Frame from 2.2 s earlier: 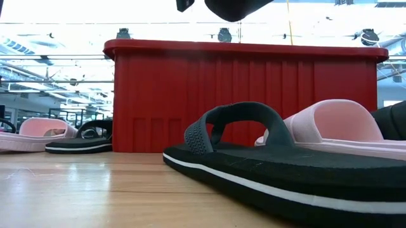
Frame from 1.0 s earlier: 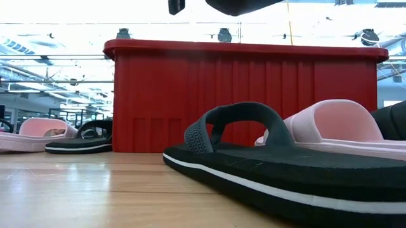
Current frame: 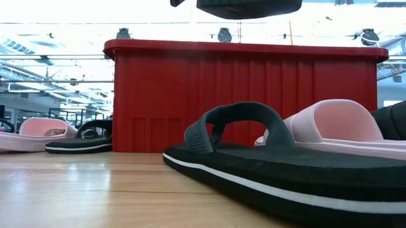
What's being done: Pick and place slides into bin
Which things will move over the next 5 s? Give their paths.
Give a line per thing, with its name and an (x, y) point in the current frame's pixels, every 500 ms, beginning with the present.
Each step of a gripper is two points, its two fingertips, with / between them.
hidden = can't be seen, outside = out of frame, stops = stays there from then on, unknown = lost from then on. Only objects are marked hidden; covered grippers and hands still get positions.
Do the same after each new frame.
black padded slide: (249, 1) (249, 1) (249, 1) (247, 0) (247, 0) (246, 0) (242, 9) (235, 14) (204, 18) (162, 39) (159, 63)
robot's left gripper: outside outside outside outside outside outside outside outside outside (162, 28)/(162, 28) (167, 52)/(167, 52)

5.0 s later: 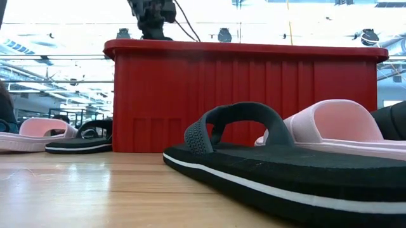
robot's left gripper: (167, 52)/(167, 52) (168, 77)/(168, 77) (170, 81)/(170, 81) (176, 77)/(176, 77) (172, 81)/(172, 81) (171, 82)/(171, 81) (170, 83)/(170, 82) (169, 83)/(169, 83) (167, 84)/(168, 83) (166, 75)/(168, 74) (162, 33)/(164, 31)
robot's right gripper: outside outside (233, 1)/outside (233, 1)/outside (233, 1)/outside (233, 1)/outside (233, 1)/outside (233, 1)/outside (233, 1)/outside outside outside

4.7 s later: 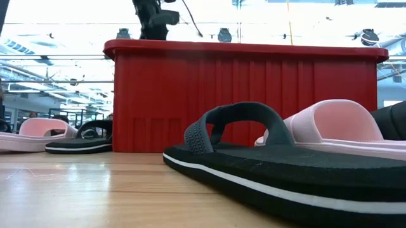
black padded slide: (395, 129) (395, 129) (395, 129) (395, 129) (395, 129) (395, 129) (393, 130) (388, 130) (379, 130) (369, 129) (363, 118)
pink slide: (346, 134) (346, 134) (346, 134) (346, 134) (346, 134) (346, 134) (345, 134) (343, 135) (339, 135) (329, 136) (326, 136)
black flip-flop with white stripe: (289, 168) (289, 168) (289, 168) (289, 168) (289, 168) (289, 168) (288, 169) (286, 170) (283, 171) (276, 172) (274, 172)
robot's left gripper: (165, 58)/(167, 56) (160, 18)/(163, 15) (140, 4)/outside (138, 1)/outside outside stops
robot's right gripper: outside outside outside outside outside outside outside/(398, 127) (399, 138)/(375, 131) (364, 127)/(349, 119) (338, 122)/(337, 122) (332, 108)/(331, 108)

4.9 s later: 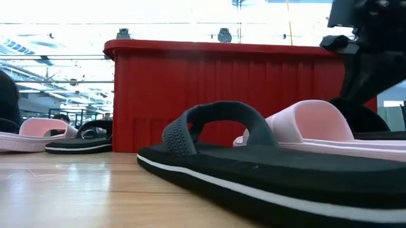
black padded slide: (365, 127) (355, 81) (304, 22) (240, 0) (233, 0) hidden hidden hidden hidden hidden hidden
robot's right gripper: (335, 116)/(335, 116) (325, 70)/(325, 70) outside outside (238, 12)/(238, 12) (242, 83)/(242, 83) (244, 99)/(244, 99) (244, 108)/(244, 108) (242, 118)/(242, 118) (239, 120)/(239, 115) (238, 123)/(240, 113)

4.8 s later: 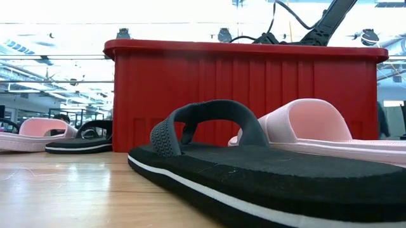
robot's right gripper: (238, 122)/(240, 113) (239, 128)/(241, 119) (239, 98)/(243, 90) (247, 29)/(251, 26) outside/(255, 0) outside stops

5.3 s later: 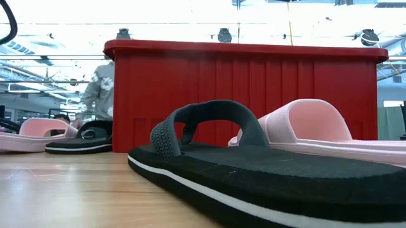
black slide: hidden hidden hidden hidden hidden hidden hidden (41, 24) (81, 0) (180, 0) (200, 12)
robot's right gripper: outside outside outside outside (254, 1)/(257, 2) (254, 1)/(257, 2) (254, 1)/(257, 1) (254, 1)/(257, 1) outside outside outside

